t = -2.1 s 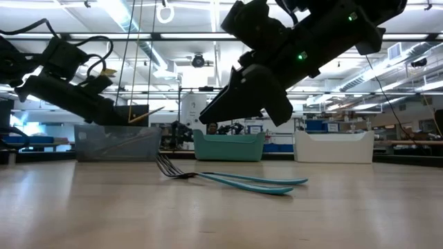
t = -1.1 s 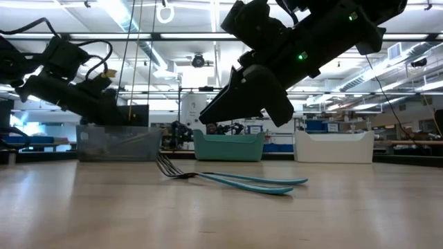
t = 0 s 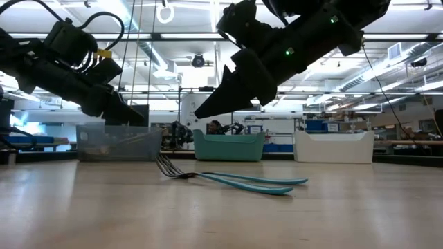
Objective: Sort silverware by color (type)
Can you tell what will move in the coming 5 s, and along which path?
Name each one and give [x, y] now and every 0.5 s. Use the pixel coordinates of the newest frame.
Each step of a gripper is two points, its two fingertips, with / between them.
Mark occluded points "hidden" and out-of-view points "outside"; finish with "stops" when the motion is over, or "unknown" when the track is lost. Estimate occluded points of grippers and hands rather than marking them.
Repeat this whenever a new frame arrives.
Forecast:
robot's left gripper: [143, 118]/[143, 119] [144, 118]/[143, 118] [144, 118]/[143, 118] [144, 118]/[143, 118] [144, 118]/[143, 118] [144, 117]/[145, 115] [150, 101]/[151, 99] [153, 99]/[153, 98] [132, 105]/[130, 105] [118, 101]/[115, 100] [109, 90]/[105, 87]
robot's right gripper: [197, 114]/[200, 113] [197, 113]/[199, 112] [196, 113]/[198, 111] [195, 114]/[197, 112] [196, 118]/[198, 118] [196, 117]/[198, 116] [199, 119]/[200, 118] [206, 125]/[208, 125] [211, 124]/[212, 124] [208, 124]/[210, 124] [207, 132]/[211, 131]

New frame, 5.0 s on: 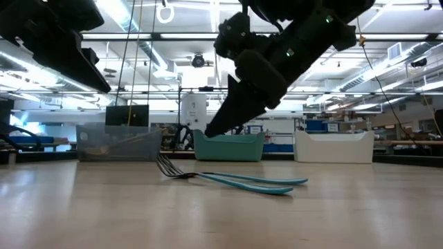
teal-handled fork: [224, 181] [224, 181] [224, 181] [224, 181] [224, 181] [224, 181] [224, 181] [222, 181] [218, 181] [217, 181] [213, 182]
robot's left gripper: [109, 90]/[105, 87] [106, 105]/[102, 104] [107, 122]/[102, 123] [110, 125]/[106, 126] [103, 145]/[97, 148] [101, 146]/[94, 149] [99, 148]/[93, 151] [101, 148]/[94, 151] [99, 148]/[93, 152] [99, 148]/[93, 152] [96, 150]/[89, 154]
robot's right gripper: [207, 132]/[211, 131] [210, 137]/[213, 136] [209, 137]/[211, 135] [196, 140]/[201, 138] [202, 149]/[206, 146] [200, 144]/[203, 142] [205, 139]/[209, 139] [201, 170]/[206, 166] [201, 177]/[207, 172] [203, 179]/[207, 175] [209, 186]/[211, 184]

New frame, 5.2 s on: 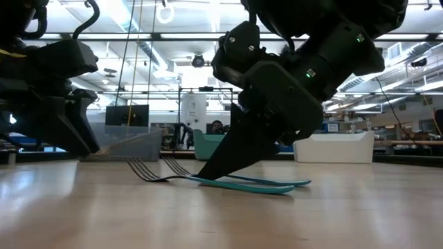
teal-handled fork: [237, 176] [241, 176] [243, 175] stops
robot's left gripper: [96, 151]/[89, 154] [93, 153]/[85, 156] [92, 154]/[84, 158] [92, 154]/[84, 158] [92, 154]/[84, 158] [92, 154]/[85, 157] [93, 154]/[85, 157] [96, 142]/[86, 145] [86, 126]/[73, 127] [85, 126]/[64, 127] [86, 126]/[62, 127]
robot's right gripper: [210, 187]/[210, 187] [211, 172]/[211, 172] [213, 174]/[213, 174] [213, 174]/[213, 174] [215, 171]/[215, 171] [216, 169]/[216, 169] [213, 145]/[214, 146] [196, 131]/[199, 134] [168, 149]/[175, 150] [172, 169]/[181, 166] [184, 186]/[190, 182]

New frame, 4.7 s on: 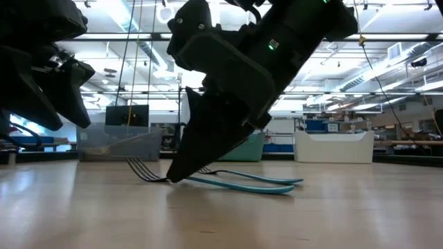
teal-handled fork: [210, 181] [198, 181] [199, 167] [201, 153] [204, 142] [215, 138] [220, 134] [222, 133] [230, 132] [242, 128] [253, 121]
robot's left gripper: [86, 126]/[62, 127] [86, 126]/[62, 128] [86, 126]/[61, 128] [87, 125]/[62, 126] [82, 120]/[55, 121] [82, 121]/[56, 121] [96, 123]/[78, 124] [103, 125]/[86, 128] [107, 118]/[92, 120] [102, 107]/[90, 110] [108, 99]/[98, 102]
robot's right gripper: [175, 176]/[184, 173] [191, 188]/[192, 187] [198, 176]/[198, 176] [188, 154]/[188, 154] [198, 140]/[198, 140] [207, 139]/[207, 138] [216, 131]/[216, 131] [217, 133]/[217, 133] [223, 134]/[223, 134] [234, 136]/[233, 136] [245, 122]/[245, 122]

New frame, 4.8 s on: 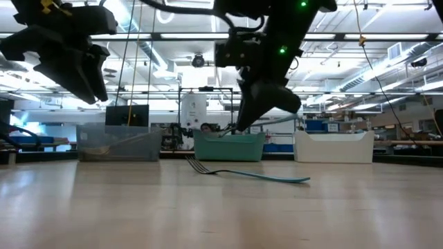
teal-handled fork: [248, 126] [260, 115] [276, 104] [285, 89] [289, 87] [294, 88] [305, 96] [317, 101] [329, 117] [332, 124] [334, 129]
robot's left gripper: [105, 100]/[95, 103] [112, 98]/[103, 101] [120, 88]/[112, 89] [121, 87]/[113, 89] [122, 87]/[115, 88] [122, 86]/[115, 87] [122, 87]/[115, 88] [122, 87]/[115, 87] [129, 91]/[123, 91] [122, 94]/[114, 93] [121, 92]/[112, 90]
robot's right gripper: [241, 128]/[240, 128] [254, 115]/[254, 115] [271, 106]/[270, 106] [279, 90]/[279, 90] [281, 90]/[281, 90] [288, 88]/[288, 88] [299, 98]/[299, 98] [311, 100]/[311, 100] [320, 115]/[320, 115] [322, 125]/[322, 125] [326, 134]/[326, 133]

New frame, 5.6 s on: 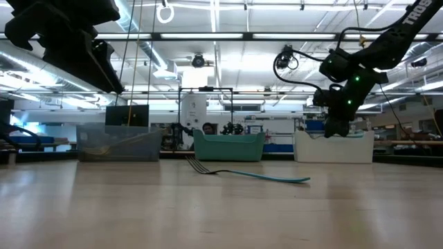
robot's right gripper: [326, 136]/[326, 136] [328, 145]/[328, 145] [322, 154]/[322, 154] [322, 154]/[323, 153] [323, 155]/[325, 152] [319, 145]/[323, 141] [314, 127]/[319, 124] [308, 120]/[313, 117] [304, 118]/[308, 115] [294, 107]/[298, 104] [281, 89]/[285, 88]

